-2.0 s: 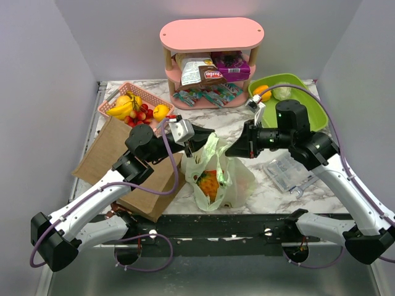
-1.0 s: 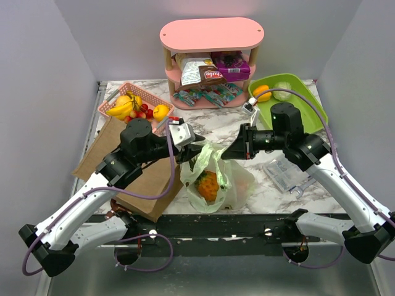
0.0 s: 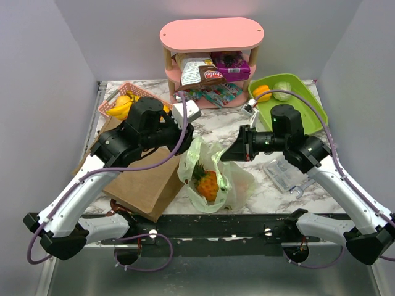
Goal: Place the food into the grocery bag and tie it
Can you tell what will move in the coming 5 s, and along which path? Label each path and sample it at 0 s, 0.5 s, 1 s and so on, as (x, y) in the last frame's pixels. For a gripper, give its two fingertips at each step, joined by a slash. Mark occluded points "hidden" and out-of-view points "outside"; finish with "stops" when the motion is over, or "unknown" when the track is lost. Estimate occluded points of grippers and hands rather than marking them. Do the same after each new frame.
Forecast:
light green plastic grocery bag: (215, 178) (215, 179) (215, 179) (216, 178) (217, 178) (217, 178) (218, 177) (219, 167) (222, 157) (214, 165) (211, 169)
robot's left gripper: (193, 136)/(197, 142) (187, 139)/(190, 144) (188, 143)/(194, 150) (173, 144)/(184, 158) (192, 158)/(200, 177) (208, 168)/(208, 168) (210, 159)/(210, 159) (209, 151)/(209, 151) (200, 110)/(200, 110) (213, 124)/(213, 124) (203, 123)/(212, 132)
robot's right gripper: (221, 157)/(221, 157) (222, 159)/(222, 159) (227, 149)/(237, 148) (237, 160)/(246, 161) (231, 159)/(241, 162) (228, 157)/(236, 160) (216, 164)/(222, 165) (215, 148)/(215, 148) (227, 103)/(227, 103) (213, 140)/(213, 140) (203, 155)/(203, 155)

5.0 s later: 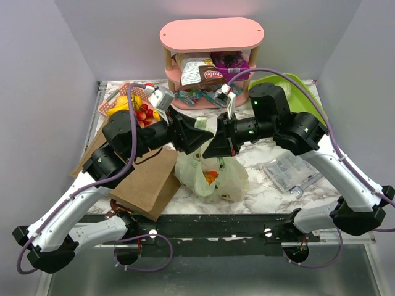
light green plastic grocery bag: (211, 169) (210, 171) (211, 175) (211, 177) (212, 181) (213, 182) (213, 183) (214, 186) (214, 181) (213, 182) (212, 184)
robot's left gripper: (203, 122)/(212, 132) (173, 122)/(183, 132) (175, 146)/(180, 156) (194, 168)/(194, 177) (202, 176)/(198, 189) (212, 181)/(210, 187) (211, 191)/(210, 192) (227, 191)/(219, 210) (233, 153)/(236, 174) (223, 150)/(229, 173) (222, 148)/(226, 167)
robot's right gripper: (203, 155)/(203, 155) (201, 156)/(201, 156) (204, 161)/(204, 161) (209, 164)/(209, 164) (211, 165)/(211, 165) (212, 167)/(212, 167) (212, 169)/(212, 169) (216, 167)/(216, 167) (224, 164)/(224, 164) (226, 163)/(226, 163) (239, 158)/(239, 158)

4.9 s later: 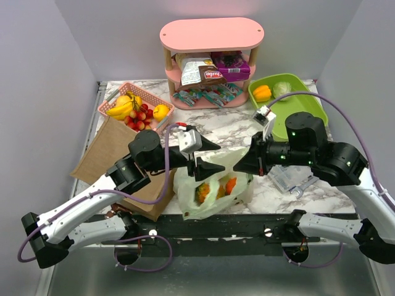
light green plastic grocery bag: (212, 183) (216, 190) (218, 193) (219, 193) (218, 191) (218, 173) (217, 169) (217, 172) (217, 179) (217, 184) (218, 183)
robot's left gripper: (221, 148)/(225, 167) (208, 140)/(217, 163) (196, 146)/(205, 176) (212, 166)/(212, 196) (225, 185)/(225, 187) (203, 138)/(204, 138) (178, 127)/(191, 134) (187, 138)/(195, 147) (184, 160)/(190, 170) (180, 162)/(187, 172) (195, 194)/(196, 209)
robot's right gripper: (234, 166)/(234, 166) (236, 172)/(236, 172) (230, 172)/(230, 172) (232, 173)/(232, 173) (235, 173)/(235, 173) (243, 159)/(243, 159) (240, 156)/(240, 156) (234, 157)/(234, 157) (225, 163)/(226, 163) (233, 161)/(247, 152) (240, 167)/(250, 163)

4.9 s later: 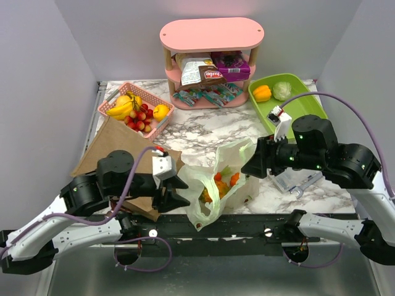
robot's left gripper: (189, 189)/(191, 203) (211, 192)/(213, 207) (224, 190)/(226, 208) (235, 189)/(237, 212) (239, 167)/(247, 193) (237, 158)/(247, 186) (238, 161)/(246, 190) (232, 170)/(237, 200) (233, 165)/(240, 194) (235, 159)/(245, 188) (241, 177)/(244, 187)
robot's right gripper: (242, 168)/(253, 164) (239, 166)/(242, 165) (240, 169)/(243, 168) (240, 171)/(241, 171) (246, 179)/(246, 179) (242, 190)/(243, 189) (236, 194)/(237, 194) (233, 188)/(233, 188) (230, 189)/(231, 189) (233, 188)/(234, 188) (230, 189)/(230, 188)

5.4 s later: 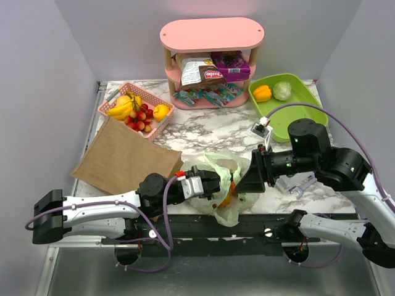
robot's left gripper: (240, 174)/(241, 175) (241, 174)/(241, 174) (241, 173)/(241, 174) (239, 167)/(240, 167) (238, 161)/(238, 162) (237, 156)/(237, 157) (235, 156)/(236, 157) (229, 163)/(229, 163) (237, 164)/(242, 177) (232, 154)/(239, 173) (240, 164)/(243, 180)
robot's right gripper: (234, 189)/(240, 183) (252, 179)/(258, 174) (238, 183)/(240, 181) (228, 189)/(230, 185) (226, 188)/(228, 182) (221, 178)/(223, 175) (227, 171)/(227, 171) (236, 173)/(236, 173) (236, 182)/(236, 182) (238, 187)/(238, 187) (237, 194)/(237, 194)

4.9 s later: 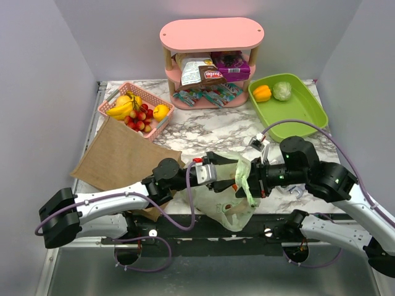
robot's left gripper: (239, 162)/(242, 179) (232, 165)/(235, 180) (239, 170)/(241, 183) (243, 163)/(245, 180) (248, 166)/(250, 183) (253, 176)/(253, 177) (243, 177)/(243, 178) (239, 178)/(239, 179) (233, 181)/(233, 181) (228, 182)/(228, 182) (221, 177)/(221, 178)
robot's right gripper: (236, 193)/(236, 193) (238, 193)/(238, 193) (237, 193)/(237, 193) (237, 195)/(237, 195) (235, 196)/(235, 196) (235, 195)/(235, 195) (238, 190)/(238, 190) (242, 184)/(242, 184) (247, 171)/(247, 171) (256, 156)/(256, 156) (256, 153)/(256, 153)

